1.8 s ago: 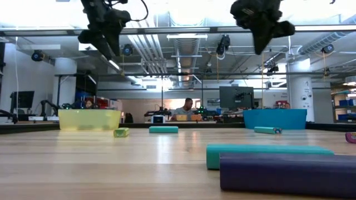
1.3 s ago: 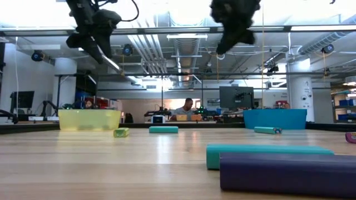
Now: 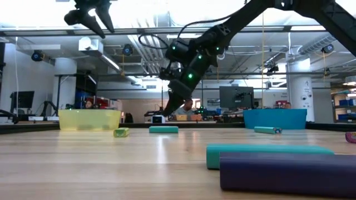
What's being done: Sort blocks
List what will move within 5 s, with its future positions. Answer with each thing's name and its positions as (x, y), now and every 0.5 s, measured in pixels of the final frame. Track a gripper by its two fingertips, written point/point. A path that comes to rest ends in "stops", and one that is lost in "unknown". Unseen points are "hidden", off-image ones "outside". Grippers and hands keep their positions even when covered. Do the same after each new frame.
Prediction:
left gripper: (104, 38)/(113, 32) (103, 44)/(112, 38) (103, 44)/(113, 39) (105, 45)/(115, 40) (108, 42)/(118, 37) (113, 36)/(121, 31) (117, 32)/(124, 26) (117, 33)/(125, 27) (120, 37)/(128, 32) (124, 41)/(132, 35) (126, 39)/(135, 31)
right gripper: (163, 116)/(166, 117) (168, 123)/(171, 125) (172, 126)/(176, 127) (171, 115)/(175, 117) outside outside outside outside outside outside (260, 75)/(263, 77)

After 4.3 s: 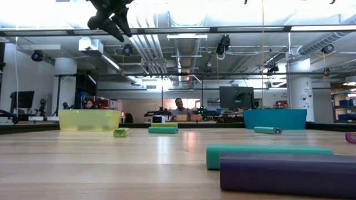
teal block: (268, 131) (268, 131) (268, 131) (268, 131) (268, 131) (269, 131) (249, 57) (234, 2) hidden hidden hidden
left gripper: (123, 42)/(131, 37) (125, 40)/(133, 33) (125, 37)/(133, 29) (108, 42)/(118, 35) (108, 42)/(118, 36) (113, 41)/(122, 34) outside outside outside outside outside
right gripper: outside outside (252, 77)/(256, 80) (251, 96)/(261, 97) (262, 122)/(280, 123) (271, 133)/(285, 132) (255, 58)/(265, 62) (241, 1)/(250, 8) outside outside outside

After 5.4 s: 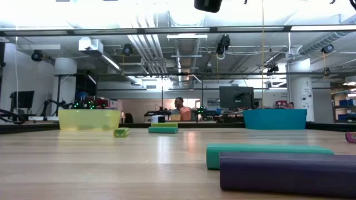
teal block: hidden hidden (155, 11) (100, 59) (80, 87) (81, 92) (82, 97) (83, 103) hidden hidden hidden
left gripper: outside outside outside (97, 55)/(104, 54) (77, 81)/(85, 81) (77, 87)/(86, 88) (78, 94)/(87, 94) (78, 100)/(87, 101) (91, 85)/(100, 85) (104, 71)/(112, 69) (118, 52)/(124, 48)
right gripper: outside outside outside (218, 29)/(220, 42) (215, 30)/(218, 39) (215, 30)/(218, 39) (215, 30)/(218, 39) (215, 30)/(218, 39) (216, 15)/(221, 26) (216, 1)/(224, 13) outside

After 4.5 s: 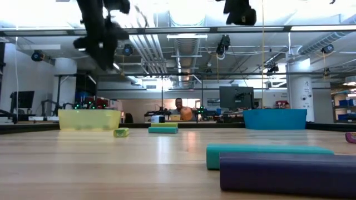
left gripper: (104, 71)/(112, 69) (118, 52)/(124, 48) (117, 51)/(121, 45) (109, 66)/(114, 60) (106, 83)/(115, 78) (103, 99)/(118, 97) (99, 105)/(114, 104) (109, 112)/(125, 112) (112, 121)/(128, 120) (110, 126)/(128, 125) (111, 127)/(129, 127)
right gripper: (216, 1)/(224, 13) outside outside (280, 27)/(291, 46) (274, 23)/(282, 38) (266, 18)/(270, 29) (258, 38)/(262, 47) (254, 47)/(259, 55) (255, 45)/(260, 53) stops

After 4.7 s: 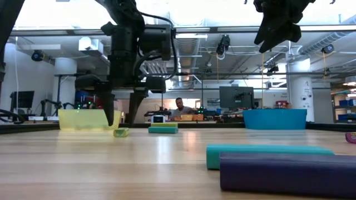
yellow block: (121, 133) (119, 131) (117, 129) (131, 102) (159, 54) (167, 40) (172, 40) (223, 61) (259, 80) hidden hidden
left gripper: (110, 126)/(130, 126) (112, 127)/(128, 128) (114, 127)/(127, 131) (130, 101)/(139, 104) (158, 51)/(165, 52) (168, 37)/(175, 36) (169, 39)/(175, 36) (156, 53)/(161, 47) (148, 59)/(154, 52) (148, 60)/(154, 53) (154, 61)/(158, 55)
right gripper: (255, 44)/(261, 53) (256, 43)/(262, 53) (256, 43)/(262, 53) (242, 36)/(251, 49) (204, 26)/(215, 46) (175, 25)/(182, 47) (175, 27)/(178, 41) (222, 54)/(229, 56) (256, 77)/(263, 75) (260, 80)/(270, 79) (251, 57)/(265, 61)

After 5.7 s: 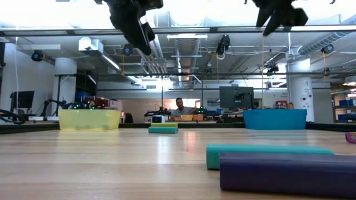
purple block: (290, 175) (290, 175) (290, 175) (293, 175) (296, 176) (303, 178) (301, 179) (263, 151) (208, 65) (189, 45) (194, 34)
left gripper: (149, 56)/(154, 40) outside outside outside outside (280, 179)/(310, 196) (281, 182)/(303, 197) (238, 145)/(235, 166) (191, 64)/(189, 72) (177, 46)/(177, 53) (183, 38)/(183, 44)
right gripper: (258, 29)/(264, 36) outside outside outside outside (299, 14)/(303, 16) (297, 15)/(301, 17) (298, 13)/(301, 16) (286, 6)/(289, 14) (231, 26)/(238, 47) (206, 16)/(214, 45)

